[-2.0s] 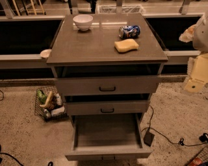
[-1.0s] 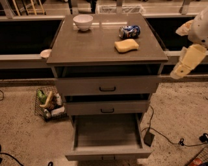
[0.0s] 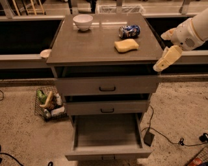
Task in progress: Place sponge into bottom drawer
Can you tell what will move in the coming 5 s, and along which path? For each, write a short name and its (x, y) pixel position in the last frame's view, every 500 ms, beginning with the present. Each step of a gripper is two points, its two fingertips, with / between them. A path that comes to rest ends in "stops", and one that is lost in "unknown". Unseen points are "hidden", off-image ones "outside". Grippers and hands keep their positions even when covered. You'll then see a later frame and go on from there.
yellow sponge: (126, 46) (126, 46) (126, 46) (126, 46) (126, 46) (126, 46) (126, 46) (126, 46) (126, 44) (125, 42) (124, 40)
robot gripper with yellow fingers: (156, 69)/(162, 36) (152, 66)/(157, 36) (145, 61)/(151, 34) (138, 55)/(147, 33) (133, 53)/(143, 33) (129, 53)/(140, 34) (126, 54)/(137, 34) (124, 54)/(134, 37) (124, 51)/(130, 38) (125, 48)/(128, 36) (125, 47)/(127, 33)

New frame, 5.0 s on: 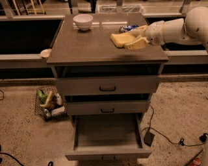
yellow sponge: (124, 40) (124, 42) (117, 54) (110, 68) (105, 81) (107, 96) (112, 116) (113, 121) (114, 126) (122, 129) (125, 130)
robot gripper with yellow fingers: (125, 47)/(127, 33) (125, 49)/(127, 36) (119, 60)/(121, 46) (113, 74)/(114, 59) (108, 88)/(109, 72) (109, 103)/(110, 88) (113, 123)/(115, 109) (114, 128)/(117, 114) (115, 133)/(118, 120) (123, 136)/(126, 124) (126, 136)/(129, 125)

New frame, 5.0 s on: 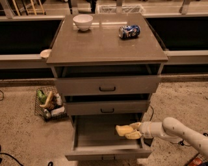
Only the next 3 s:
yellow sponge: (125, 130) (122, 131) (119, 132) (116, 133) (113, 133) (113, 133) (114, 135)
robot gripper with yellow fingers: (126, 136)/(129, 125) (123, 136)/(126, 127) (120, 137)/(123, 128) (116, 137)/(119, 129) (114, 136)/(117, 129) (114, 136)/(117, 128) (115, 138)/(118, 126)

